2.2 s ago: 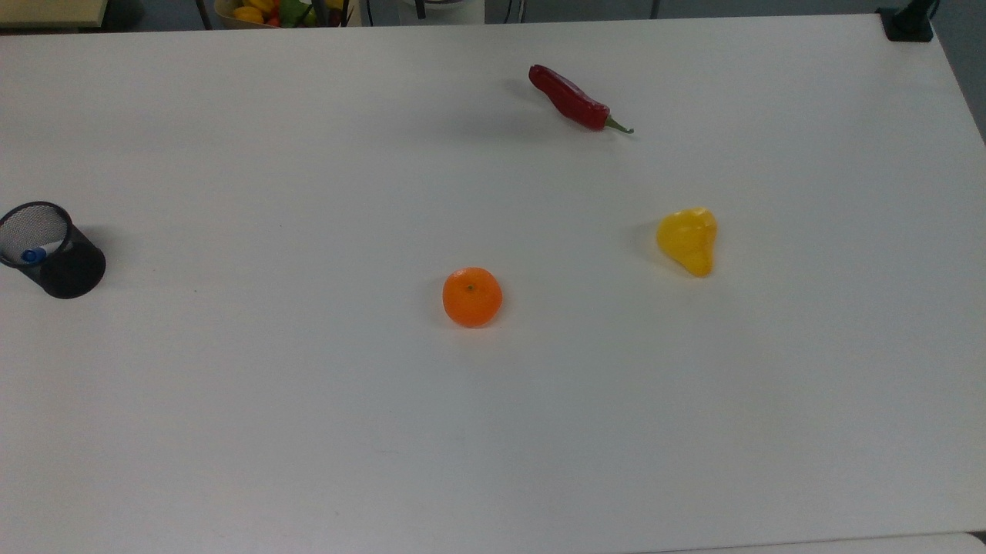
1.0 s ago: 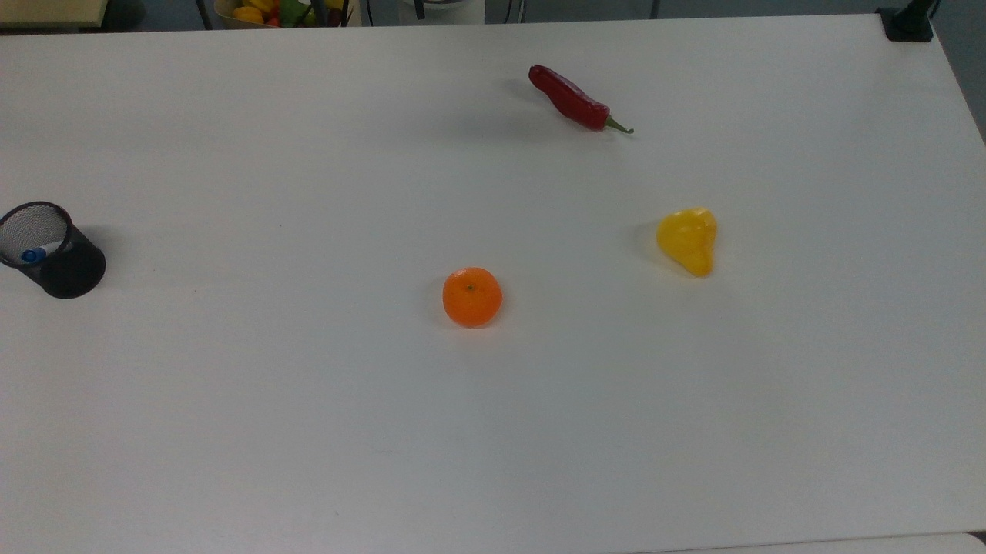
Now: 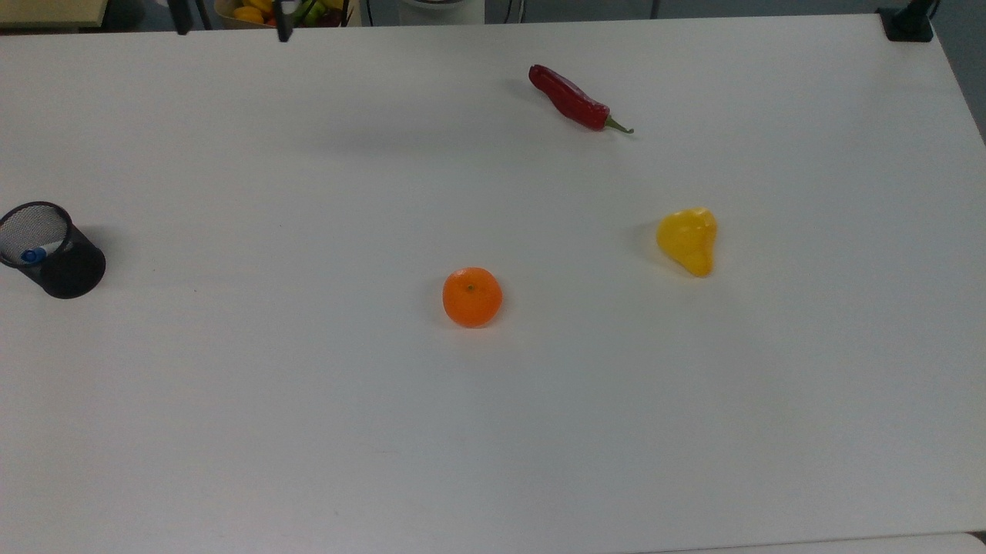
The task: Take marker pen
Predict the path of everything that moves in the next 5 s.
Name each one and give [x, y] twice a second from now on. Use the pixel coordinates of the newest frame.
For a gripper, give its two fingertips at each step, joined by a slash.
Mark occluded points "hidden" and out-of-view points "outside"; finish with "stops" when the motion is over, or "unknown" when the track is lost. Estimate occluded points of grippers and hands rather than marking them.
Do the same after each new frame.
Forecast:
white marker pen with blue cap: [54, 251] [54, 251] [54, 251] [54, 251] [54, 251] [54, 251] [54, 251] [54, 251] [54, 247] [16, 230] [7, 178]
gripper: [188, 30]/[279, 37] [76, 49]/[166, 67] [29, 107]/[112, 134] outside/[71, 196] [10, 225]/[80, 259] [6, 241]/[64, 270] [5, 251]/[58, 277] [17, 265]/[42, 277] [19, 268]/[33, 275] outside outside

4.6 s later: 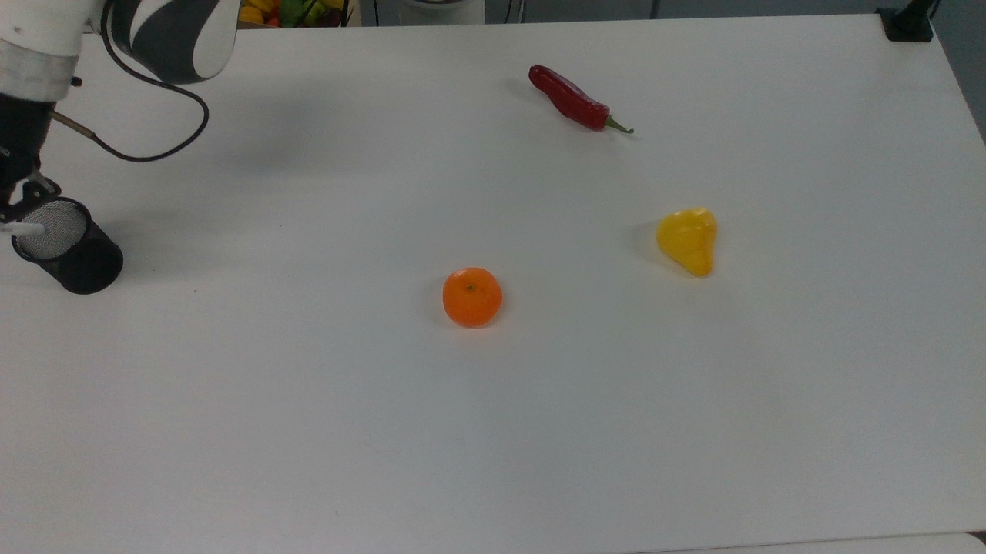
white marker pen with blue cap: [11, 228] [7, 171] [95, 116] [297, 95] [402, 118] [446, 146] [480, 176] [478, 201] [495, 209] [499, 210] [489, 209]
gripper: outside outside [19, 110]/[36, 116] [266, 118]/[281, 118] [394, 157]/[408, 156] [454, 187]/[467, 186] [474, 225]/[487, 224] [473, 257]/[486, 257] [458, 256]/[504, 254] [436, 236]/[504, 234] [379, 115]/[455, 118]

